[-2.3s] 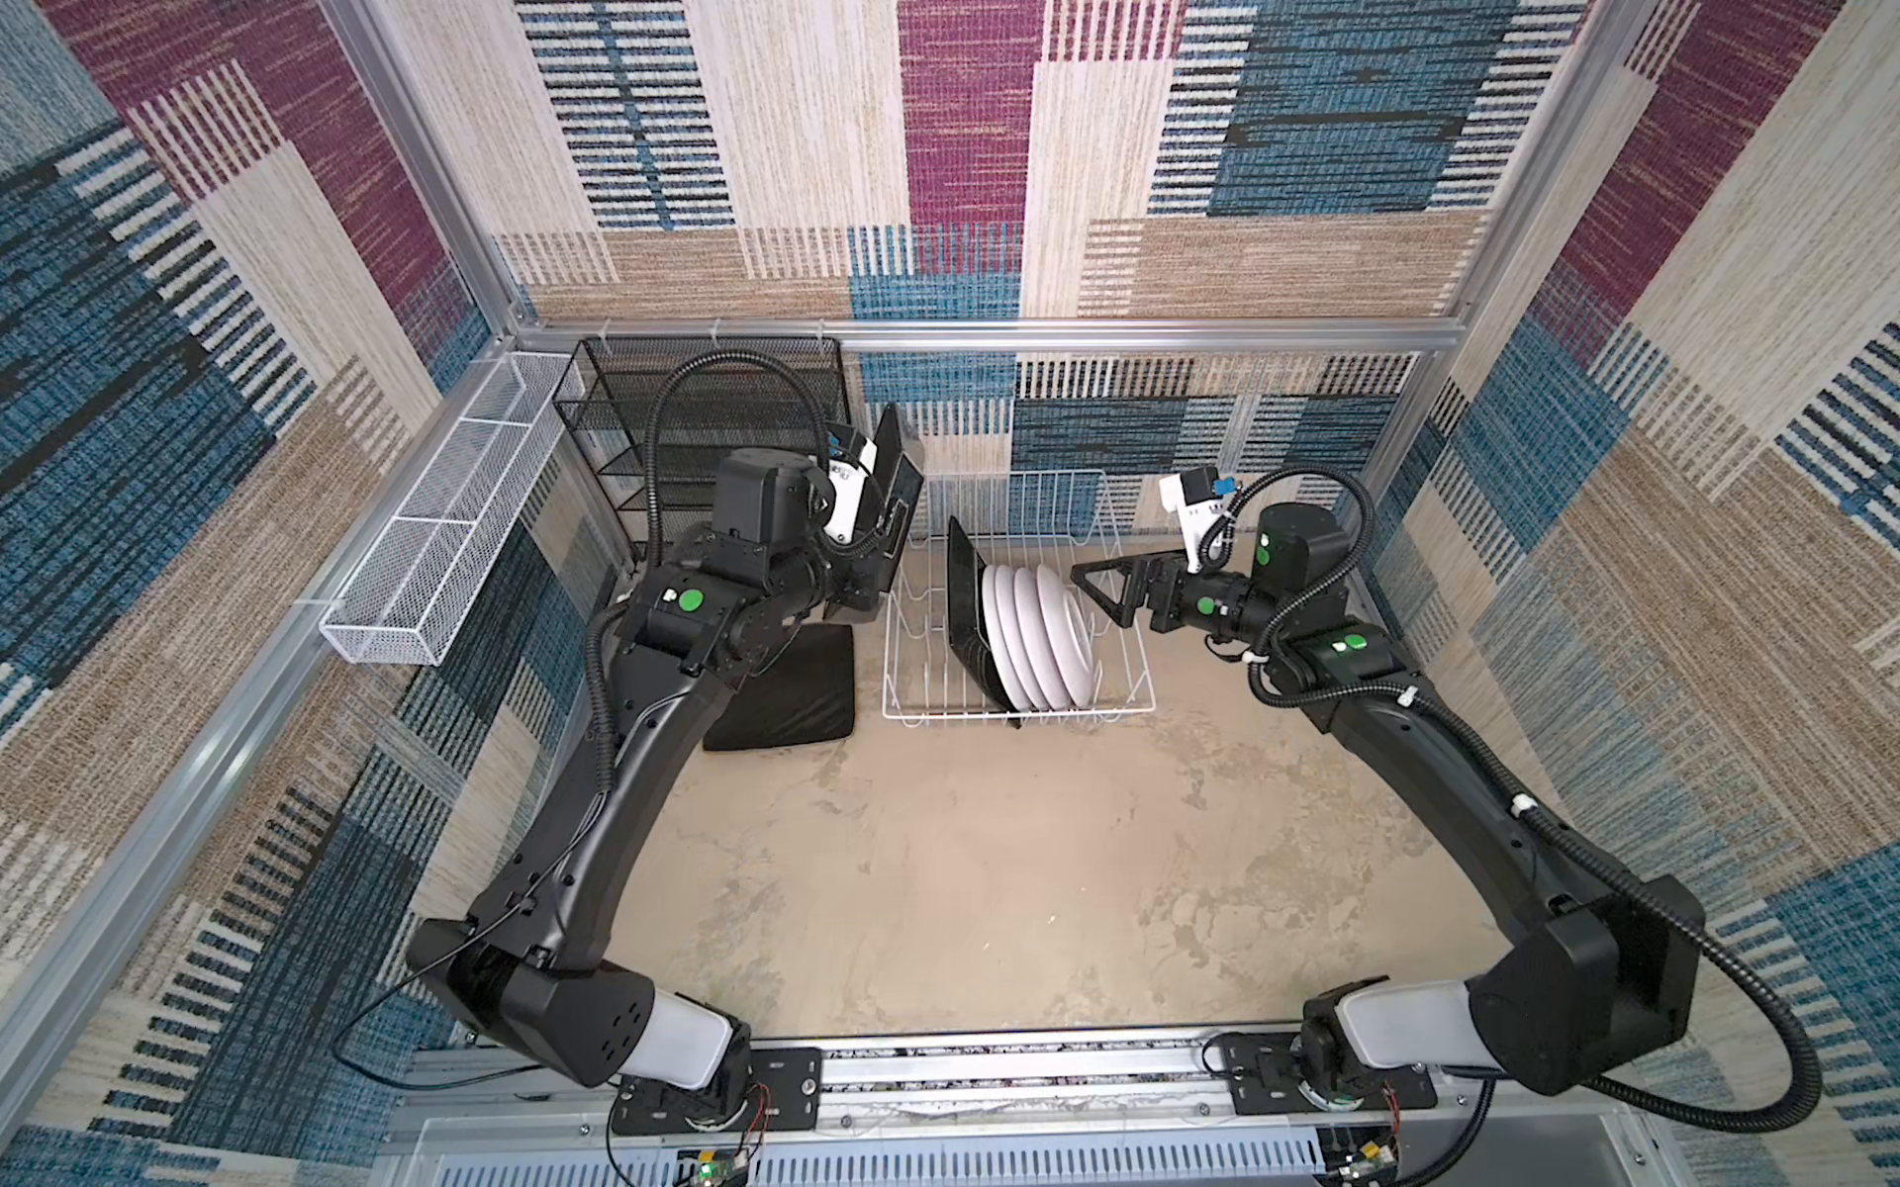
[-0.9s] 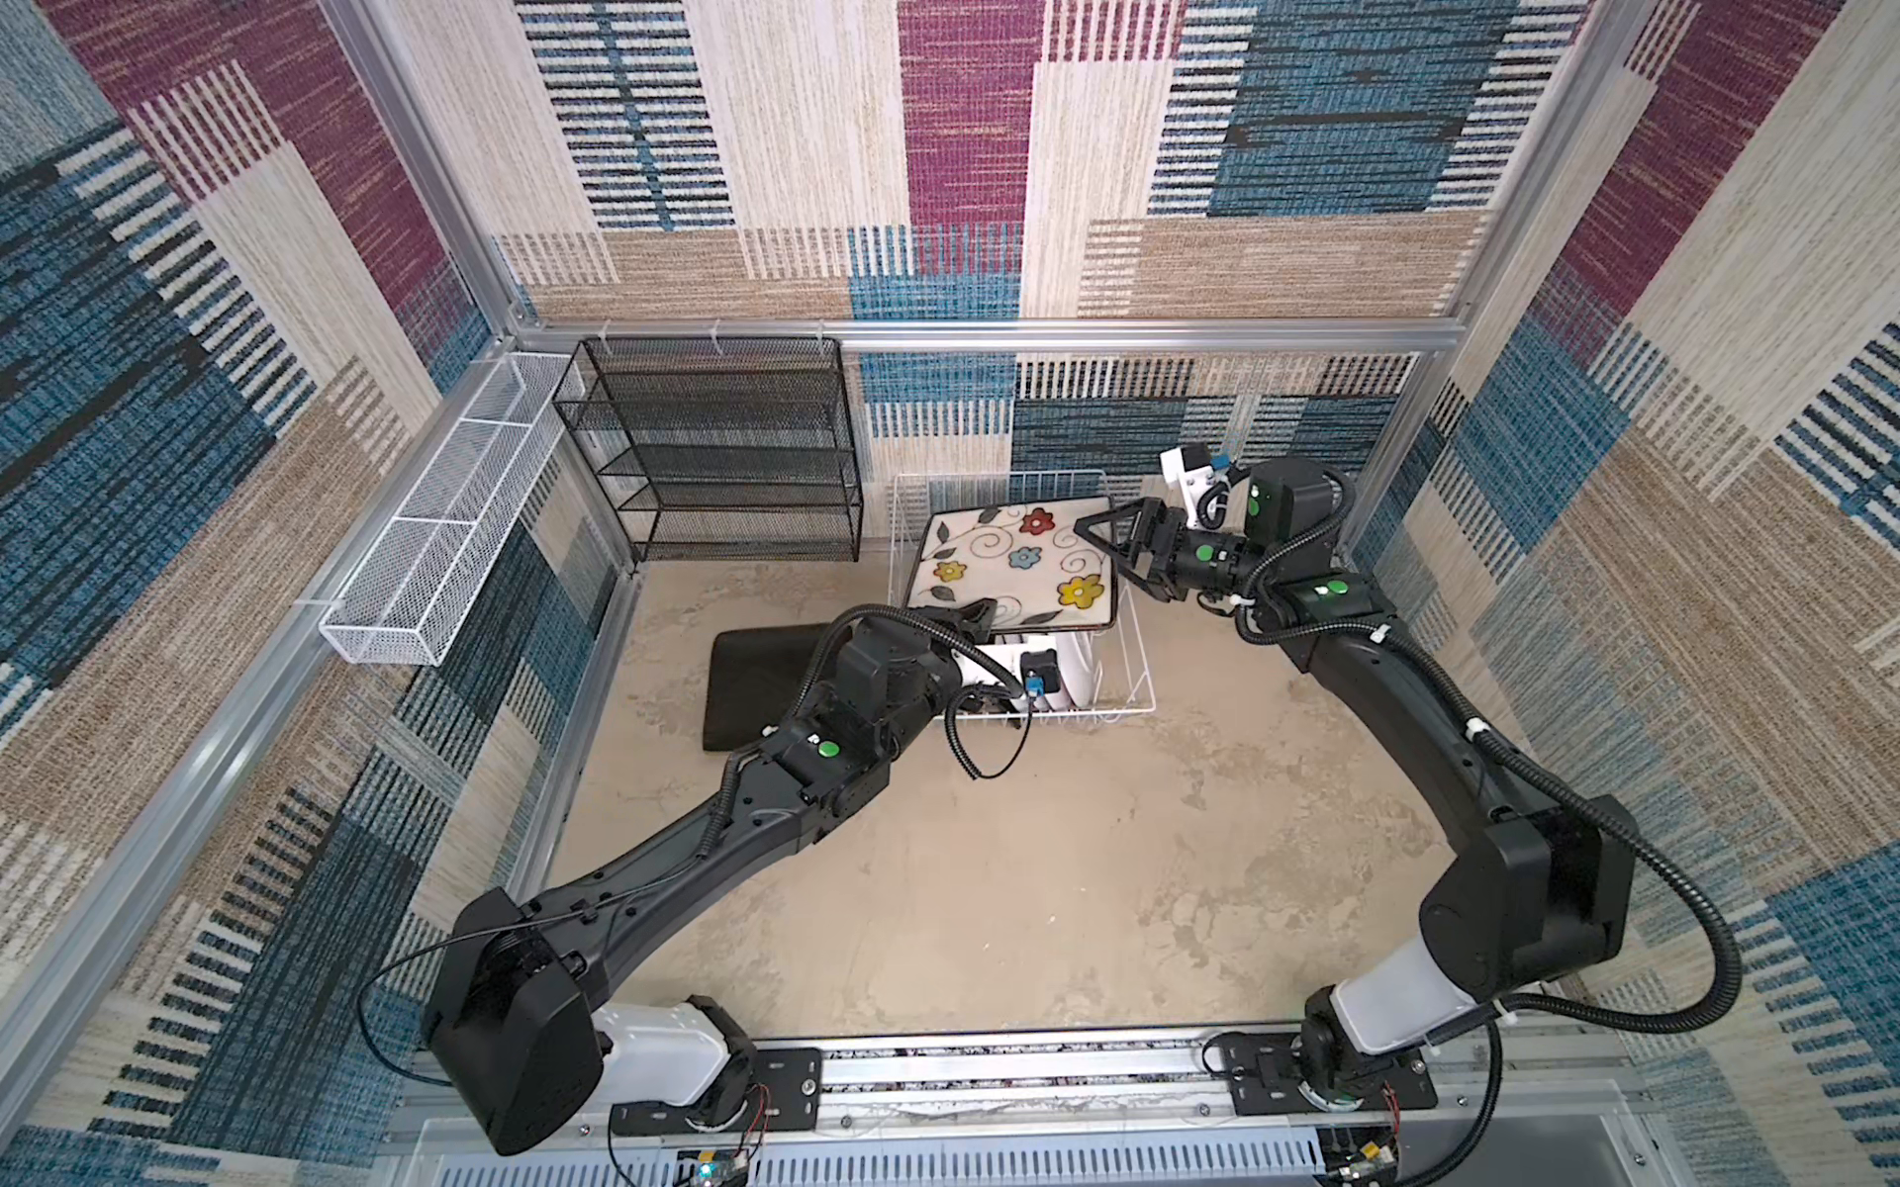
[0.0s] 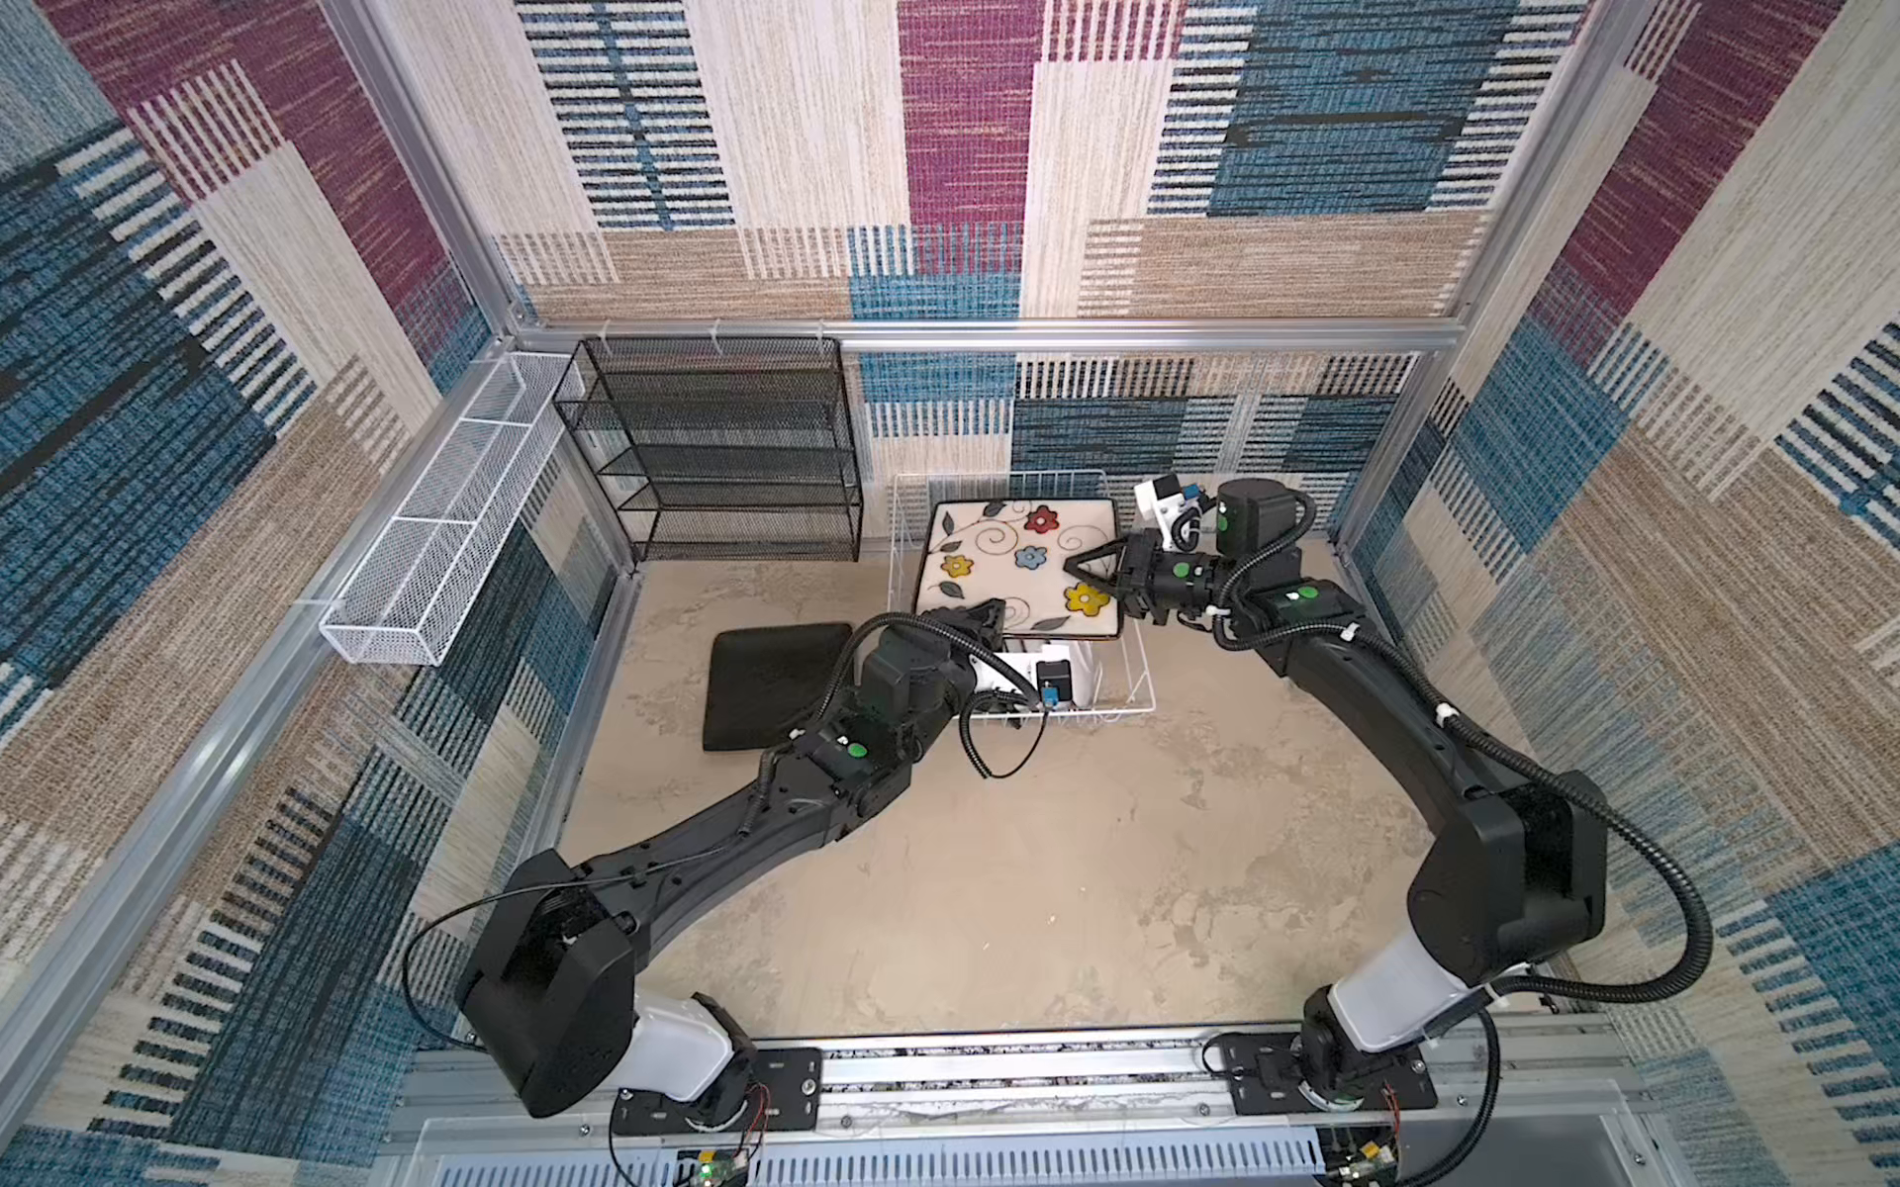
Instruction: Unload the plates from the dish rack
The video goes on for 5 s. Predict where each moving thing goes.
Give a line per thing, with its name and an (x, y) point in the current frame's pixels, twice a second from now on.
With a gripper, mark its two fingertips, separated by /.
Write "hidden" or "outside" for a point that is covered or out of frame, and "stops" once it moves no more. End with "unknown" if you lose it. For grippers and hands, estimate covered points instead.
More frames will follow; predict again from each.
square floral plate: (1018, 567) (1021, 564) (1051, 547) (1086, 531) (1100, 528) (1093, 535) (1083, 544) (1081, 547) (1081, 548) (1068, 547) (1002, 535)
robot's left gripper: (1001, 602)/(1002, 612) (1000, 601)/(1002, 611) (986, 558)/(1007, 606) (950, 556)/(997, 625) (888, 520)/(971, 565) (915, 521)/(979, 519) (986, 573)/(1027, 549) (1038, 582)/(1056, 567) (1043, 570)/(1046, 567) (1025, 564)/(1029, 560) (979, 548)/(984, 544)
robot's right gripper: (1065, 565)/(1072, 575) (1072, 566)/(1075, 571) (1098, 544)/(1100, 549) (1143, 530)/(1145, 536) (1156, 530)/(1158, 536) (1150, 530)/(1152, 535) (1137, 540)/(1138, 545) (1130, 549)/(1132, 554) (1130, 549)/(1131, 554) (1121, 536)/(1129, 556) (1135, 509)/(1159, 528)

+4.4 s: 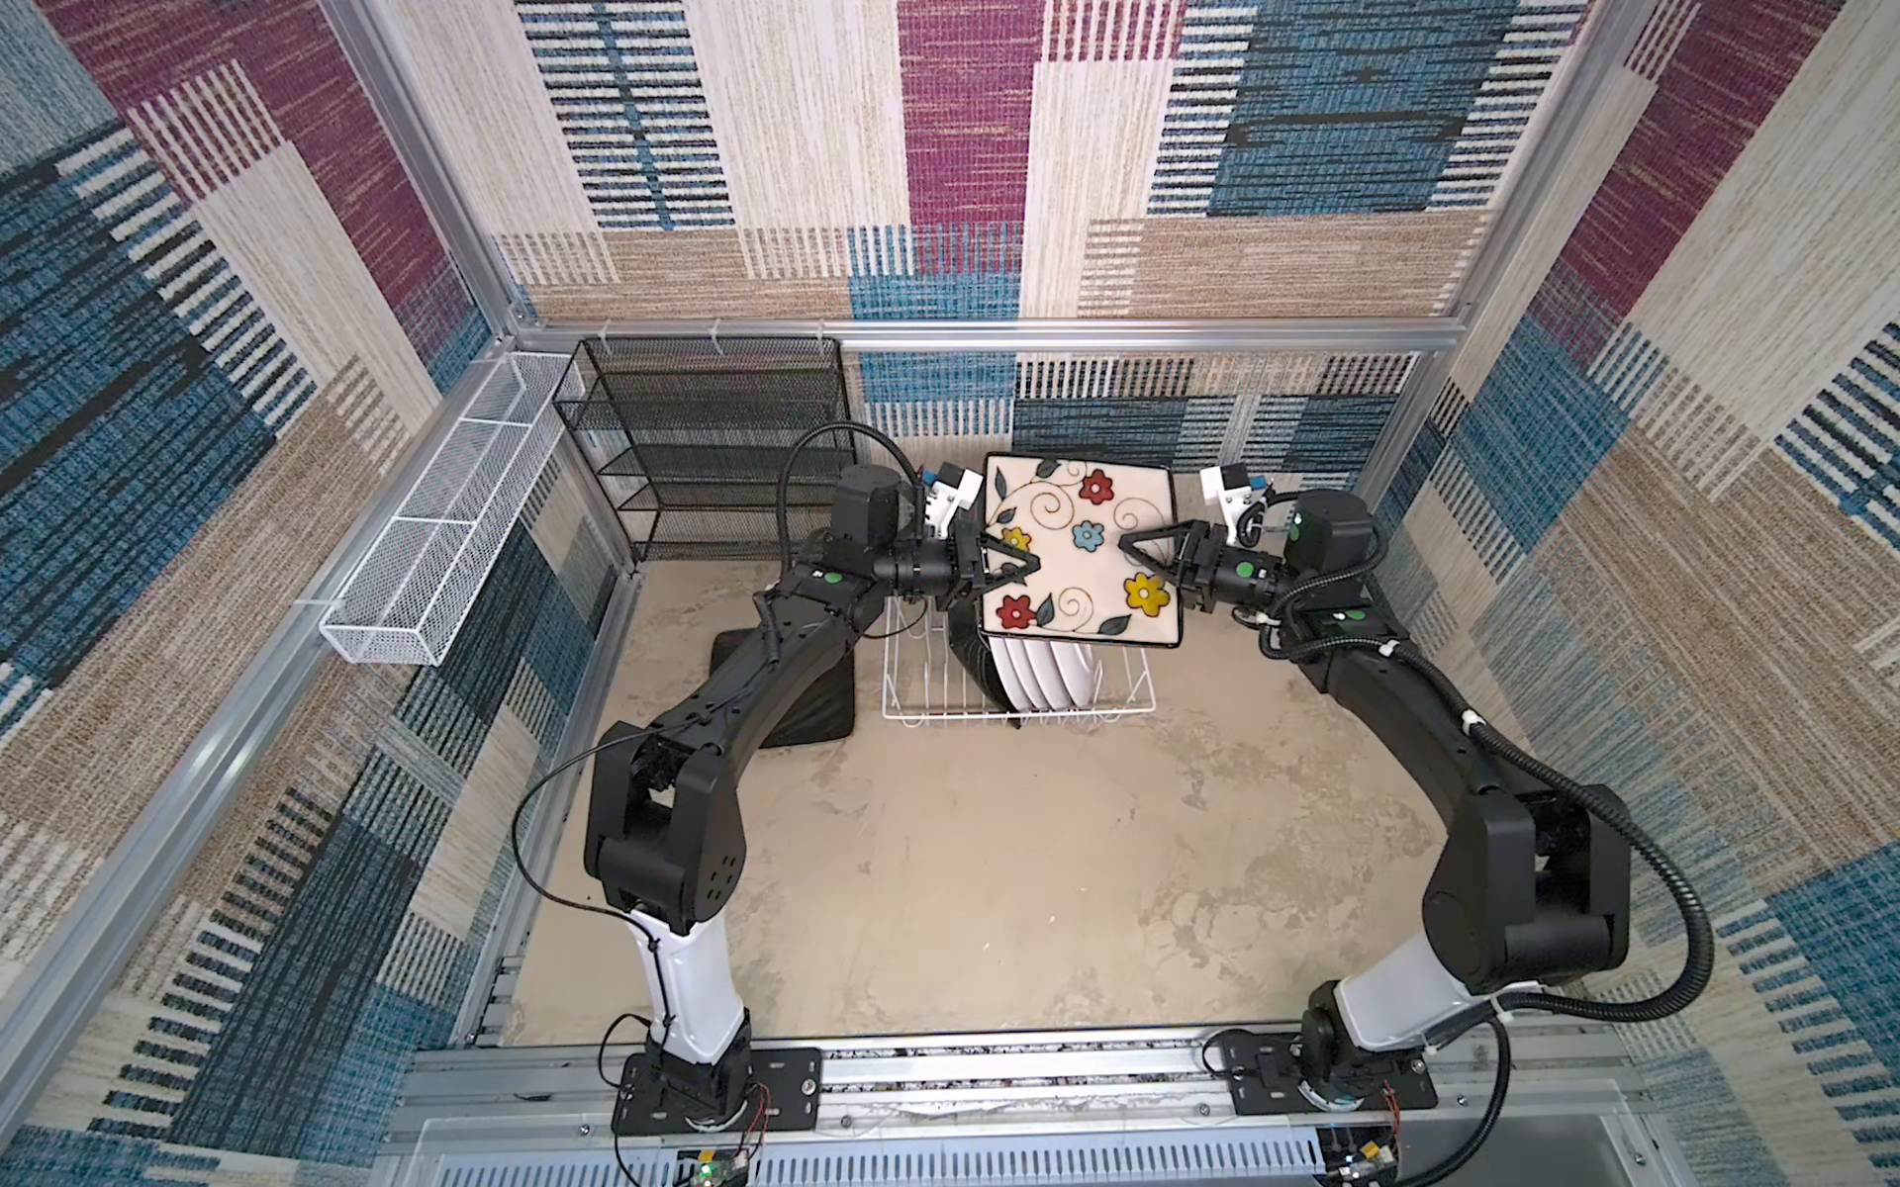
square floral plate: (1081, 549) (1015, 538) (950, 526) (871, 537) (797, 583) (769, 621) (772, 628) (772, 636) (775, 643) stops
robot's left gripper: (1034, 566)/(1038, 562) (991, 552)/(995, 548) (927, 525)/(935, 523) (827, 554)/(838, 554) (757, 589)/(768, 589) (742, 620)/(753, 619) (743, 631)/(752, 628) (739, 638)/(746, 634) (738, 651)/(744, 647) (744, 661)/(750, 656) (746, 671)/(751, 667)
robot's right gripper: (1122, 540)/(1128, 556) (1131, 517)/(1151, 541) (1154, 525)/(1197, 508) (1118, 583)/(1166, 531) (1070, 613)/(1112, 554) (1056, 626)/(1099, 571) (1050, 625)/(1093, 577) (1045, 619)/(1089, 574) stops

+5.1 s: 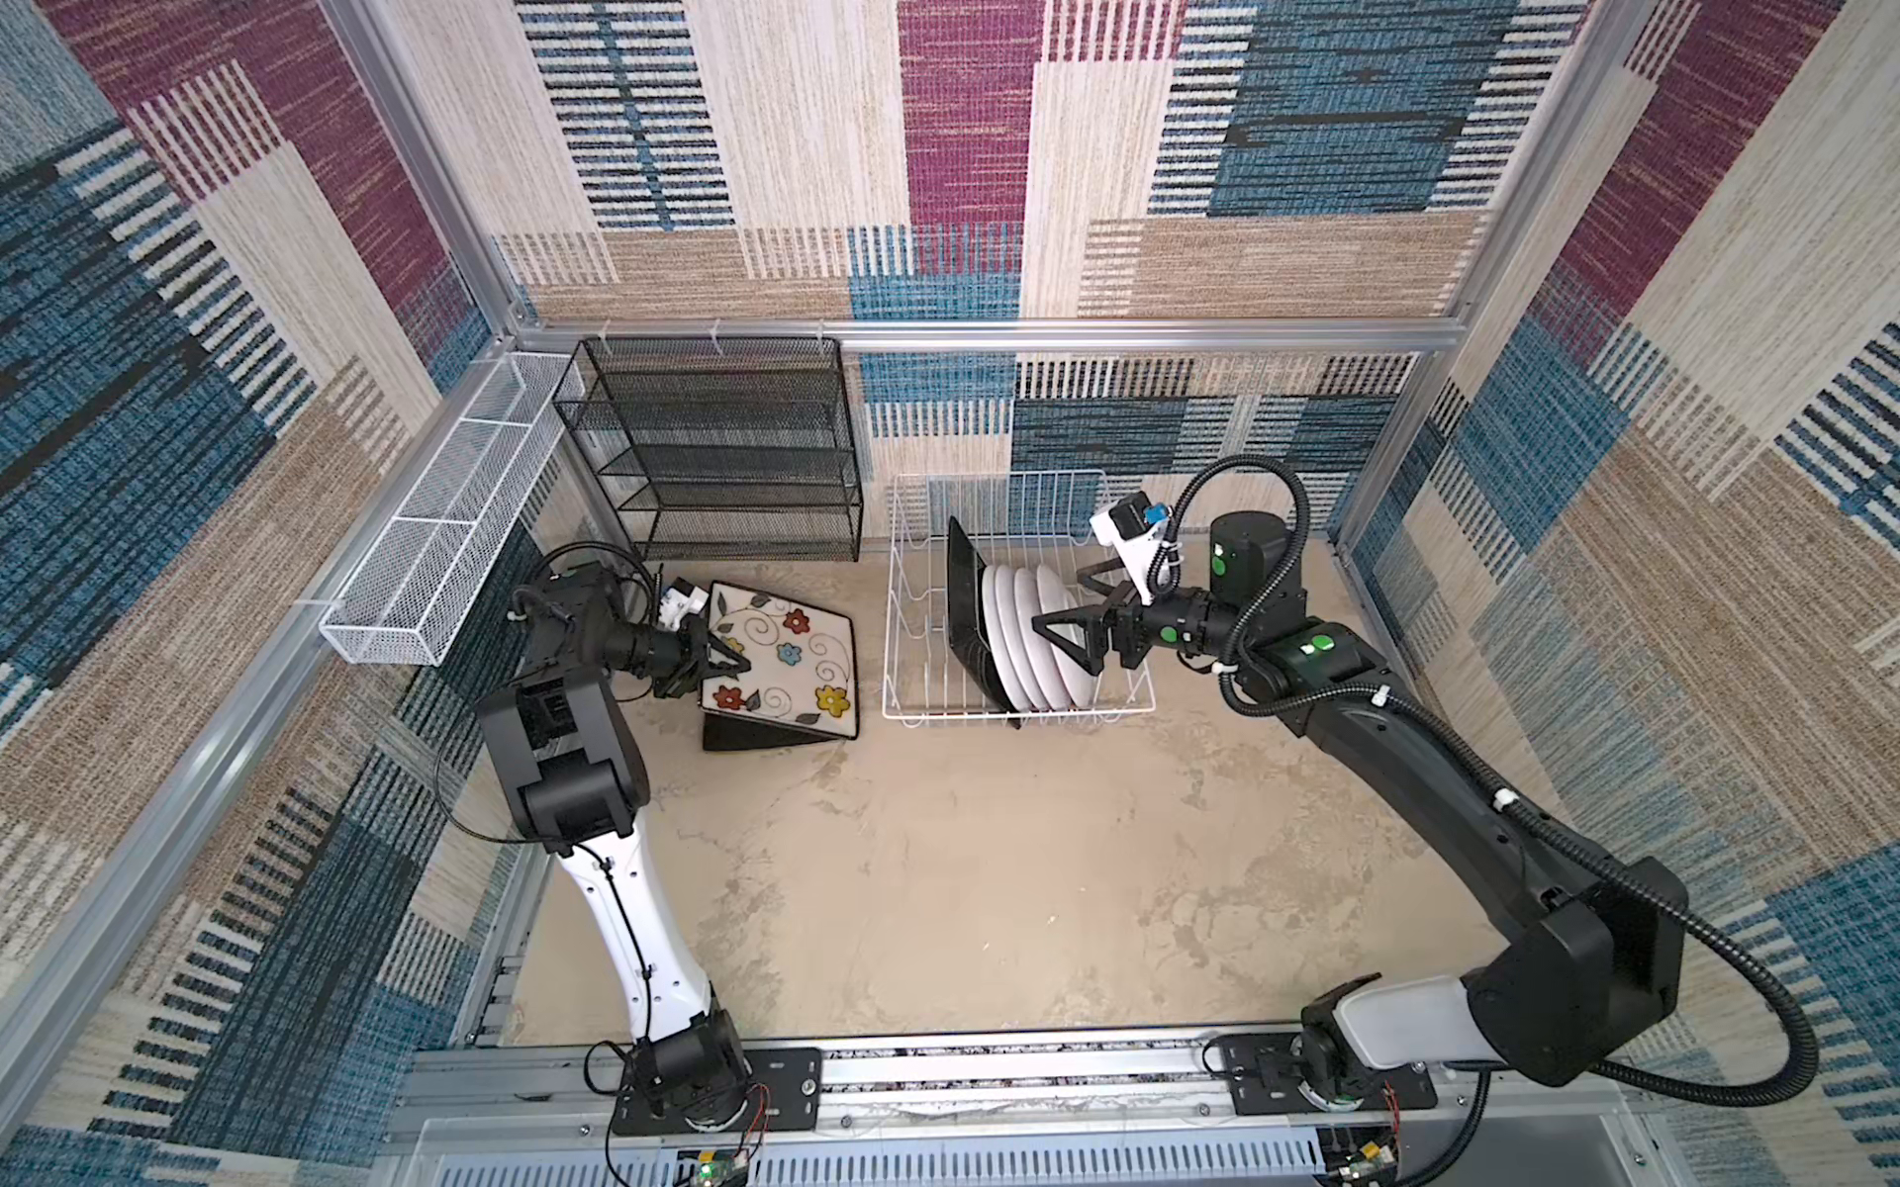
robot's left gripper: (745, 672)/(749, 667) (743, 682)/(748, 675) (732, 695)/(740, 685) (716, 699)/(728, 688) (699, 693)/(724, 672) (726, 652)/(764, 634) (811, 599)/(862, 598) (891, 593)/(944, 598) (940, 611)/(985, 612) (951, 612)/(979, 611) (975, 607)/(984, 605)
robot's right gripper: (1034, 622)/(1077, 577) (1031, 621)/(1074, 575) (1032, 622)/(1075, 577) (1032, 622)/(1077, 577) (1033, 624)/(1077, 579) (1035, 615)/(1082, 572) (1051, 607)/(1109, 571) (1067, 601)/(1131, 570) stops

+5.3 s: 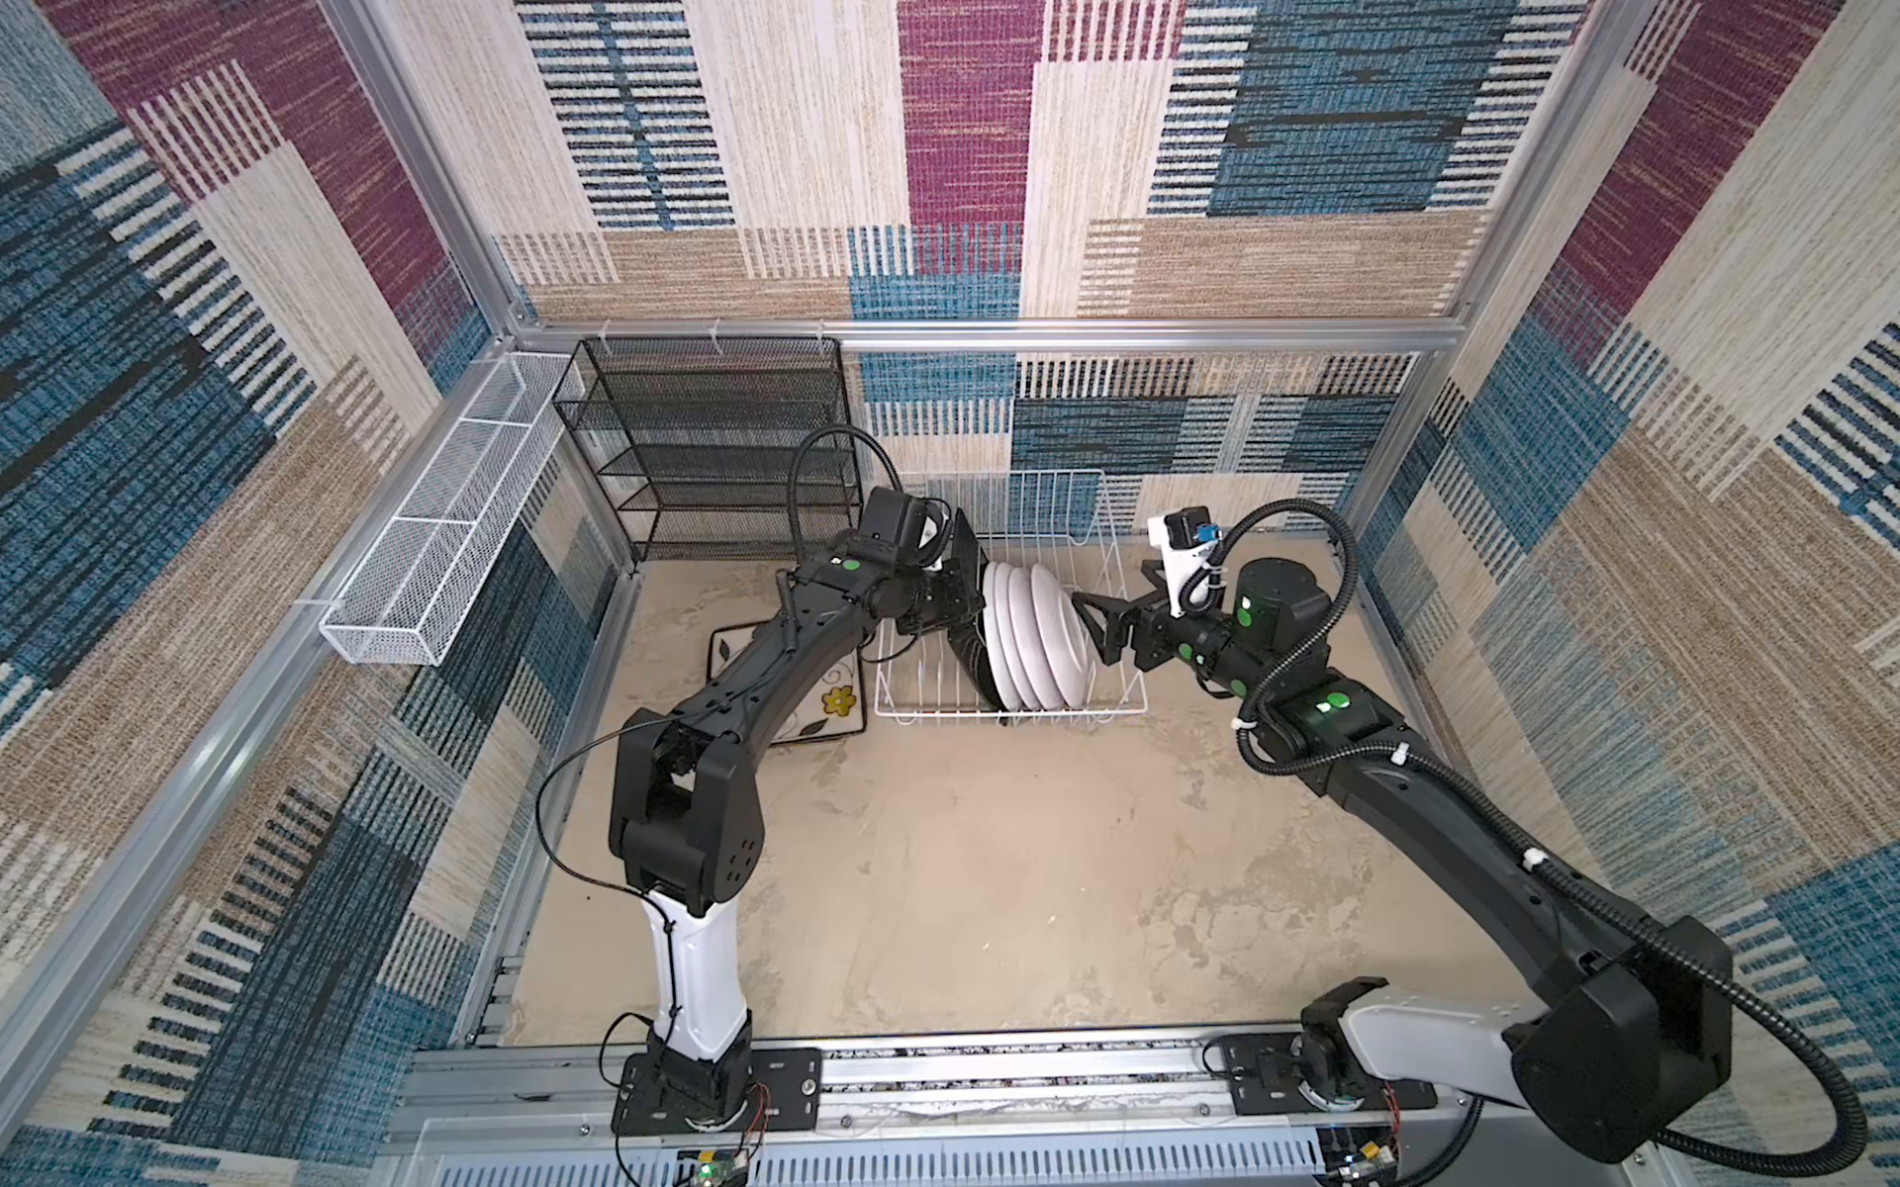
square floral plate: (974, 614) (975, 614) (977, 614) (971, 603) (956, 591) (937, 574) (943, 560) (971, 581) (1001, 589) (1021, 583) (1029, 588)
robot's left gripper: (974, 609)/(982, 606) (981, 608)/(988, 605) (978, 608)/(986, 605) (973, 598)/(981, 595) (954, 584)/(963, 582) (934, 576)/(943, 574) (935, 557)/(944, 560) (946, 602)/(954, 610) (972, 619)/(976, 630) (993, 626)/(996, 636) (1007, 631)/(1009, 641)
robot's right gripper: (1074, 597)/(1141, 567) (1077, 597)/(1144, 568) (1078, 597)/(1145, 567) (1081, 597)/(1148, 567) (1082, 596)/(1149, 567) (1083, 590)/(1151, 563) (1078, 560)/(1144, 543) (1115, 527)/(1157, 544) (1101, 520)/(1127, 554) (1089, 552)/(1110, 582) (1074, 574)/(1090, 596)

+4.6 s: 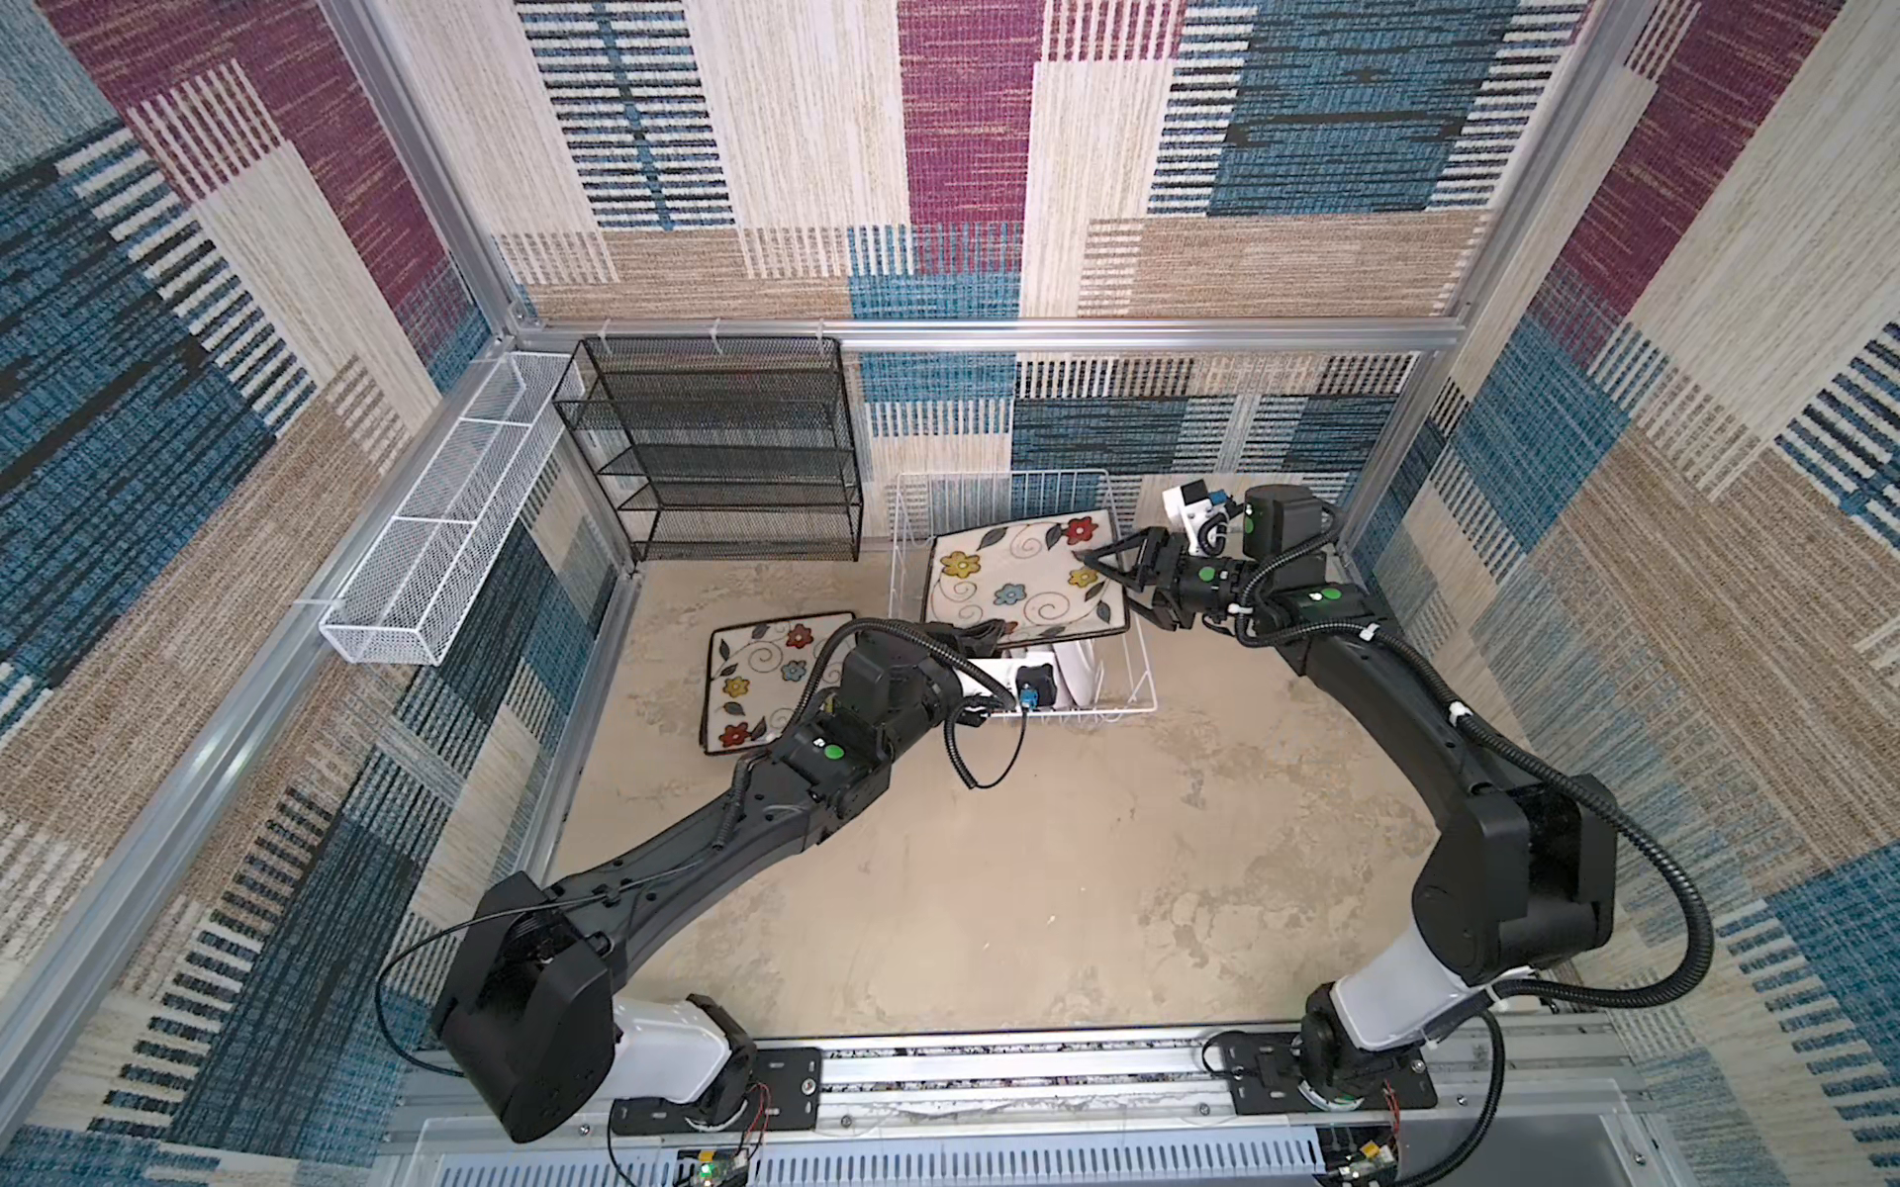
square floral plate: (1024, 582) (1031, 590) (1036, 588) (1044, 577) (1067, 556) (1079, 546) (1078, 549) stops
robot's left gripper: (998, 623)/(1001, 633) (1007, 632)/(1009, 642) (1008, 631)/(1009, 641) (1002, 587)/(1015, 634) (969, 559)/(1013, 630) (914, 512)/(991, 567) (878, 520)/(935, 510) (955, 570)/(987, 542) (1005, 577)/(1027, 554) (1028, 576)/(1034, 565) (1027, 573)/(1030, 567)
robot's right gripper: (1087, 558)/(1106, 587) (1072, 578)/(1086, 598) (1080, 590)/(1082, 593) (1091, 574)/(1094, 580) (1122, 547)/(1124, 553) (1134, 544)/(1136, 551) (1136, 546)/(1139, 552) (1128, 550)/(1131, 556) stops

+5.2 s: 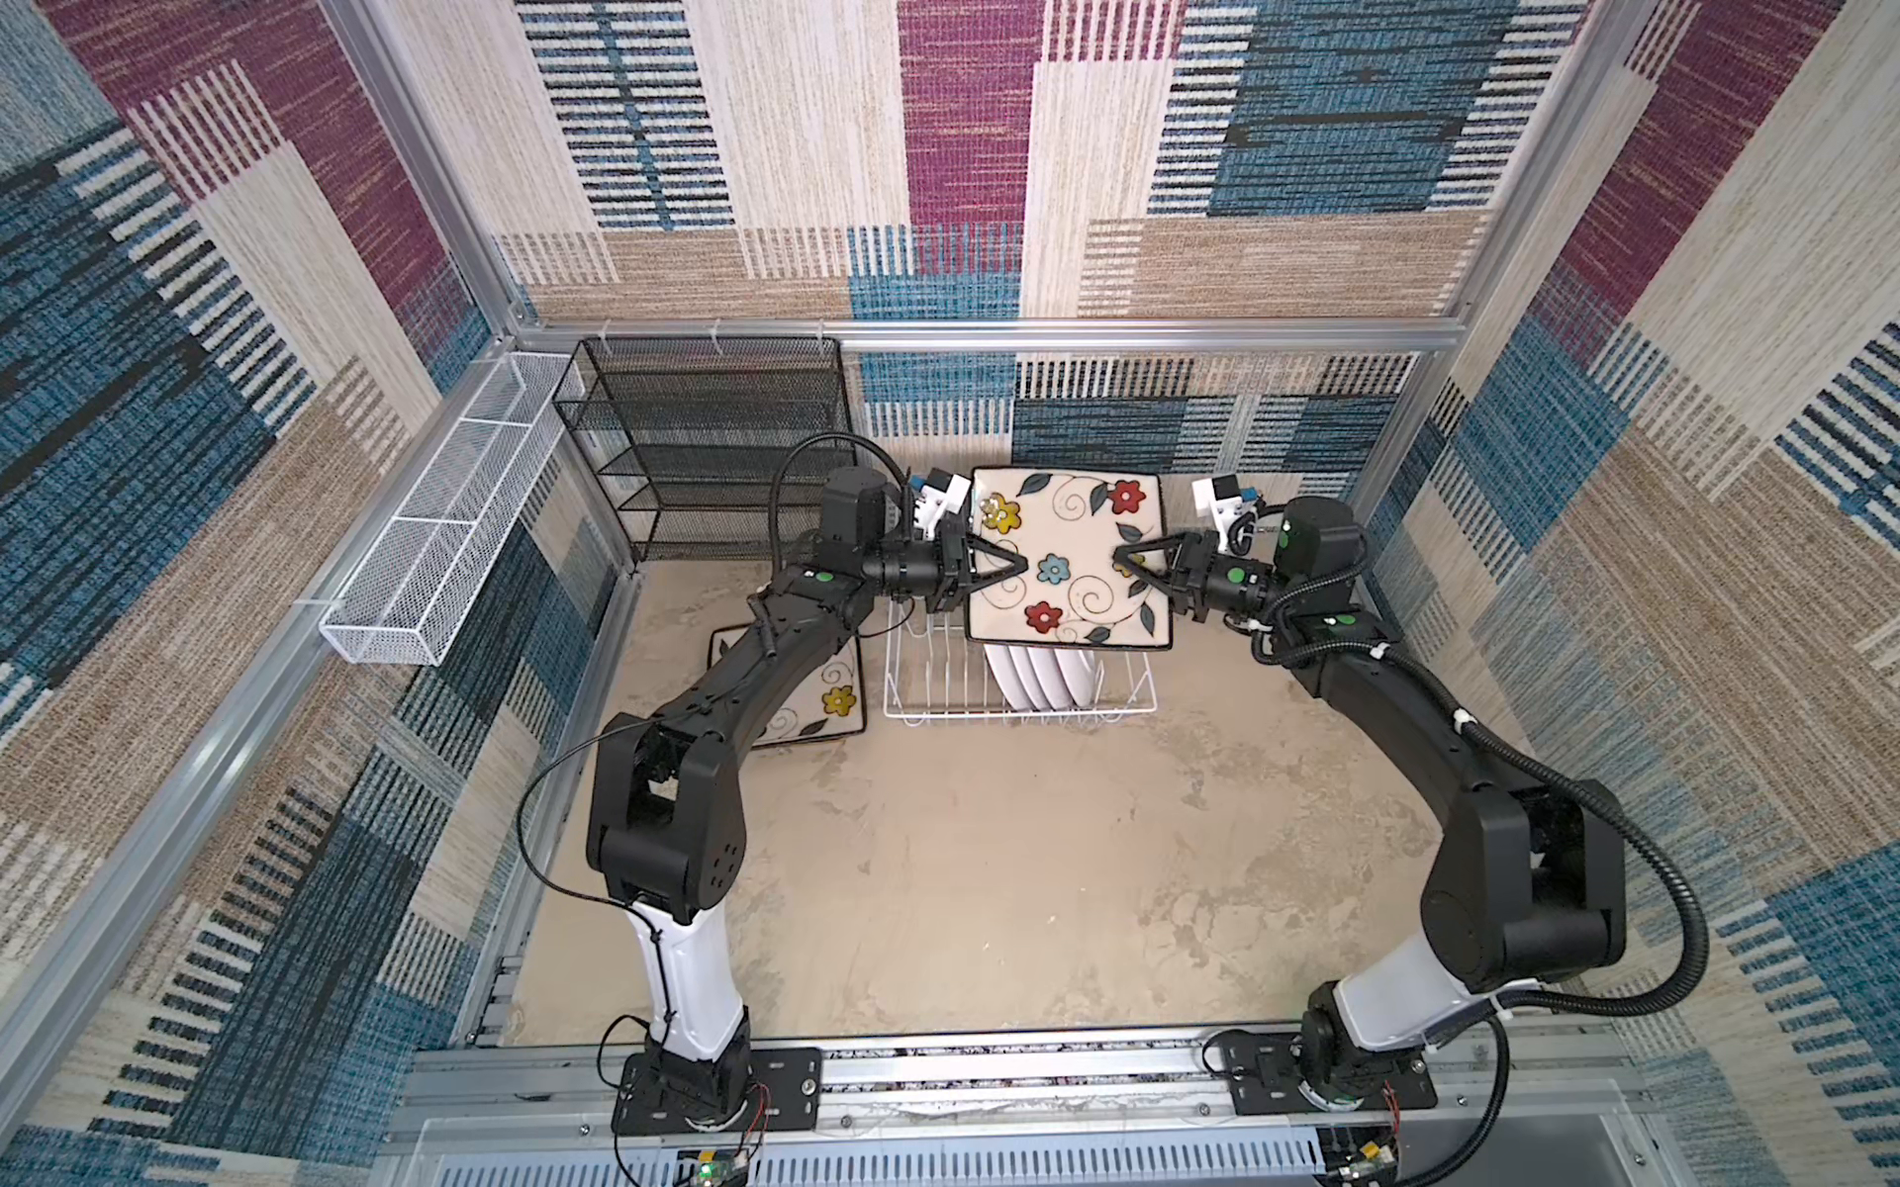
square floral plate: (1069, 558) (1048, 558) (965, 556) (885, 568) (834, 593) (801, 618) (791, 632) (786, 642) (780, 648) stops
robot's left gripper: (1023, 570)/(1027, 565) (1003, 566)/(1008, 562) (935, 554)/(944, 552) (840, 572)/(852, 570) (791, 595)/(804, 594) (765, 617)/(777, 615) (751, 631)/(761, 627) (749, 648)/(758, 643) (743, 656)/(750, 651) stops
robot's right gripper: (1118, 551)/(1121, 561) (1141, 518)/(1167, 539) (1152, 528)/(1195, 517) (1087, 576)/(1134, 537) (1056, 600)/(1103, 554) (1052, 606)/(1099, 562) (1048, 608)/(1094, 565) (1042, 605)/(1088, 565) (1032, 604)/(1077, 564) stops

